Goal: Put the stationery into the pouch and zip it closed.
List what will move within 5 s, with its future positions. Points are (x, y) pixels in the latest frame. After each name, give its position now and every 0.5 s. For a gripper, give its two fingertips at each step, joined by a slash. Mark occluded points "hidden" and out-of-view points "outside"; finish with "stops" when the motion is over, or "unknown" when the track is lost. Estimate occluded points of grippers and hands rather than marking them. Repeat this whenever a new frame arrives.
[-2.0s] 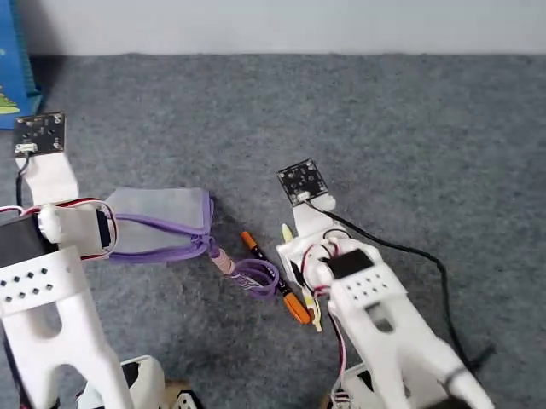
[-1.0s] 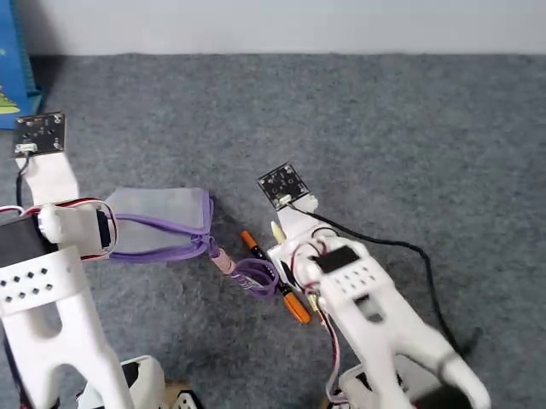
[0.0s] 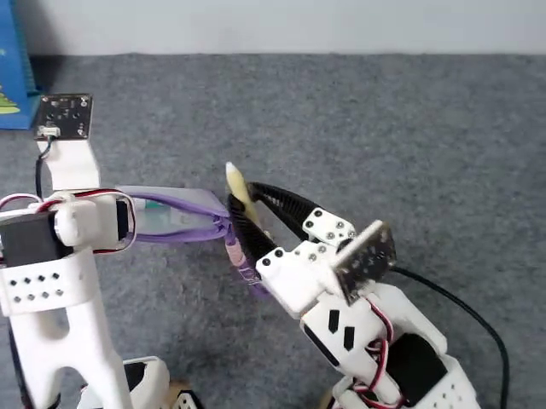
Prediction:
purple-trimmed mesh zipper pouch: (165, 214) (165, 214) (165, 214) (165, 214) (160, 216) (153, 218) (153, 220) (153, 220) (154, 219) (163, 214) (173, 202)
pale yellow pen: (253, 209) (226, 184) (187, 166) (180, 197) (165, 214) (157, 214) (157, 220) (157, 221) (158, 216) (171, 209) (181, 201)
orange and black marker: hidden (276, 278) hidden (276, 278) (276, 278) (276, 278) (276, 278) (276, 279) (316, 275) (294, 247) (263, 220)
left gripper: (109, 215)/(116, 217) (109, 215)/(116, 217) (109, 215)/(116, 217) (109, 215)/(115, 218) (104, 217)/(110, 220) (95, 222)/(102, 224) (95, 222)/(102, 224) (95, 222)/(102, 224) (95, 222)/(102, 224) (106, 214)/(113, 217) (117, 202)/(124, 204)
right gripper: (231, 195)/(248, 184) (218, 169)/(246, 156) (179, 152)/(202, 141) (179, 185)/(209, 169) (225, 218)/(267, 190) (253, 240)/(288, 222) (244, 253)/(273, 238) (258, 249)/(267, 245) (301, 238)/(311, 234) (273, 202)/(288, 197) (244, 175)/(261, 169)

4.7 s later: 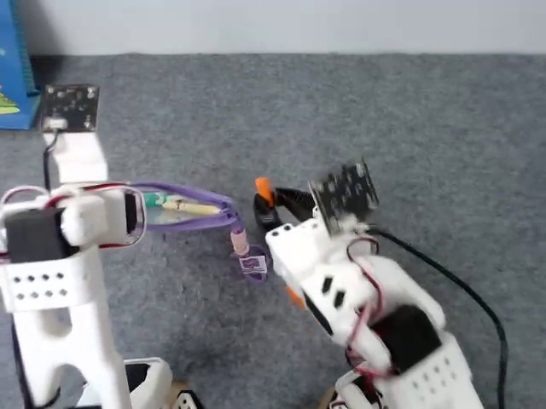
purple-trimmed mesh zipper pouch: (172, 208) (174, 197) (175, 187) (176, 180) (176, 182) (177, 185) (177, 185) (178, 186) (179, 188) stops
pale yellow pen: (181, 205) (181, 197) (181, 189) (182, 183) (184, 182) (189, 182) (190, 183) (190, 183) stops
orange and black marker: (281, 243) (248, 201) (215, 159) (190, 144) (190, 188) (188, 191) (189, 191) (190, 191) stops
left gripper: (116, 207)/(123, 210) (118, 197)/(125, 200) (120, 187)/(127, 190) (122, 180)/(129, 183) (122, 182)/(129, 184) (121, 185)/(128, 187) (122, 185)/(129, 188) stops
right gripper: (258, 196)/(275, 190) (231, 156)/(249, 150) (205, 116)/(224, 110) (186, 95)/(210, 87) (200, 140)/(238, 124) (238, 202)/(277, 187) (241, 206)/(267, 197) (242, 202)/(262, 196) (240, 203)/(259, 197) (239, 204)/(255, 198) (239, 209)/(255, 203)

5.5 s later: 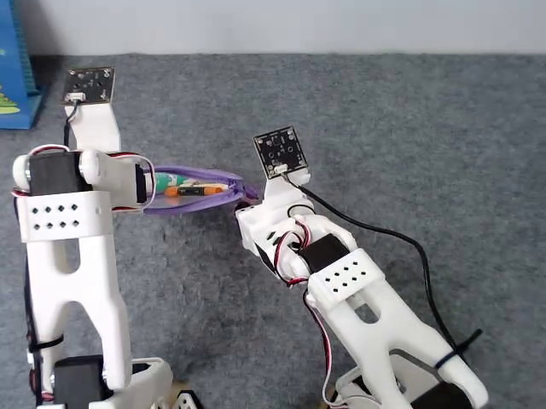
purple-trimmed mesh zipper pouch: (179, 189) (180, 190) (179, 189) (213, 188) (256, 186) (299, 184) (305, 181) (306, 181) (308, 182) (311, 186) (308, 183)
pale yellow pen: (192, 185) (192, 185) (192, 186) (225, 183) (265, 179) (306, 175) (311, 171) stops
orange and black marker: (194, 191) (194, 191) (194, 192) (222, 191) (257, 190) (292, 189) (296, 185) stops
left gripper: (125, 188)/(131, 191) (125, 189)/(131, 192) (124, 187)/(131, 190) (141, 173)/(167, 178) (162, 157)/(212, 163) (183, 141)/(258, 149) (177, 169)/(243, 229) (220, 183)/(268, 232) (257, 195)/(289, 234) (271, 202)/(291, 229) (282, 205)/(288, 216)
right gripper: (241, 204)/(256, 199) (236, 204)/(251, 198) (246, 214)/(268, 208) (255, 220)/(278, 214) (264, 225)/(287, 219) (272, 230)/(295, 225) (281, 225)/(303, 222) (284, 227)/(306, 223) (288, 230)/(309, 225) (291, 239)/(311, 234) (299, 235)/(317, 231)

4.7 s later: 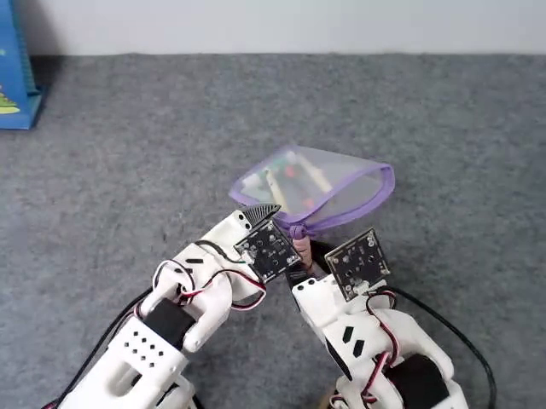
purple-trimmed mesh zipper pouch: (311, 188) (305, 179) (324, 173) (334, 171) (330, 173) (329, 184) (321, 193) (314, 199) (316, 196) (317, 194) (316, 200)
pale yellow pen: (312, 172) (308, 167) (301, 169) (313, 166) (311, 170) (314, 181) (312, 187) (311, 192) (312, 192) (313, 191) (310, 196)
orange and black marker: (299, 187) (296, 182) (300, 183) (314, 184) (310, 187) (309, 195) hidden hidden hidden hidden hidden
left gripper: (281, 206)/(288, 219) (282, 204)/(288, 215) (254, 205)/(258, 209) (250, 212)/(263, 221) (266, 213)/(311, 252) (284, 215)/(321, 256) (288, 218)/(311, 246) (291, 220)/(303, 239) (289, 223)/(301, 239) (289, 226)/(300, 238) (288, 230)/(297, 242)
right gripper: (289, 245)/(306, 239) (306, 229)/(323, 226) (373, 173)/(386, 170) (374, 173)/(386, 170) (340, 193)/(353, 190) (328, 217)/(341, 212) (320, 231)/(333, 226) (314, 242)/(327, 237) (314, 242)/(327, 237) (324, 235)/(337, 230) (372, 188)/(384, 186)

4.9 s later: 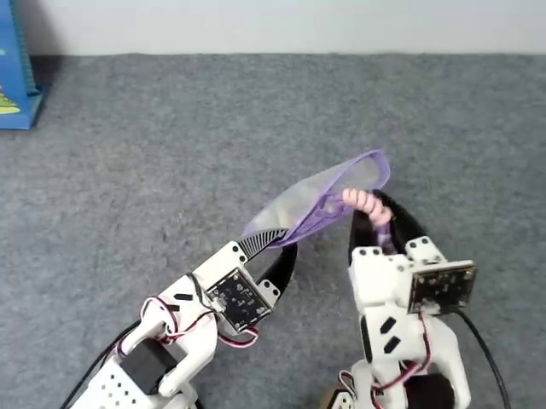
purple-trimmed mesh zipper pouch: (317, 199) (316, 204) (314, 201) (312, 197) (312, 197) (312, 197) (312, 197) (312, 197) (313, 198) (325, 204) (356, 215)
pale yellow pen: (311, 195) (307, 199) (309, 197) (311, 195) (311, 195) (311, 195) (311, 195) (311, 195) (309, 196) (317, 199) (340, 205)
left gripper: (288, 229)/(297, 241) (288, 234)/(295, 245) (282, 230)/(290, 243) (277, 227)/(285, 240) (277, 227)/(285, 240) (277, 227)/(285, 240) (277, 227)/(285, 240) (278, 227)/(285, 240) (279, 227)/(287, 239) (278, 227)/(285, 237) (274, 228)/(278, 233)
right gripper: (363, 193)/(375, 190) (409, 170)/(419, 170) (365, 213)/(379, 209) (322, 256)/(339, 249) (303, 264)/(319, 256) (290, 265)/(311, 255) (283, 254)/(306, 239) (315, 229)/(332, 220) (370, 191)/(384, 188) (418, 166)/(432, 165) (456, 165)/(470, 165)

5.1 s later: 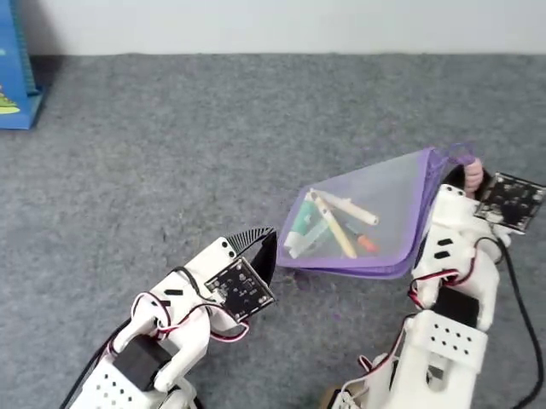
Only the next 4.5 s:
purple-trimmed mesh zipper pouch: (363, 217) (352, 207) (268, 187) (195, 197) (195, 204) stops
pale yellow pen: (345, 206) (334, 201) hidden (220, 183) (198, 177) stops
orange and black marker: (346, 227) (328, 220) hidden (208, 198) (190, 187) stops
left gripper: (273, 228)/(276, 232) (248, 212)/(253, 215) (148, 198)/(185, 202) (132, 208)/(176, 212) (136, 226)/(142, 226) (136, 241)/(142, 241) (150, 256)/(156, 257) (153, 265)/(159, 266) (154, 274)/(160, 275) (154, 274)/(160, 275)
right gripper: (463, 165)/(478, 165) (415, 172)/(429, 170) (288, 185)/(323, 169) (277, 221)/(309, 207) (316, 233)/(329, 230) (350, 258)/(359, 256) (346, 259)/(354, 258) (350, 275)/(357, 275) (352, 295)/(359, 295) (352, 295)/(359, 295)

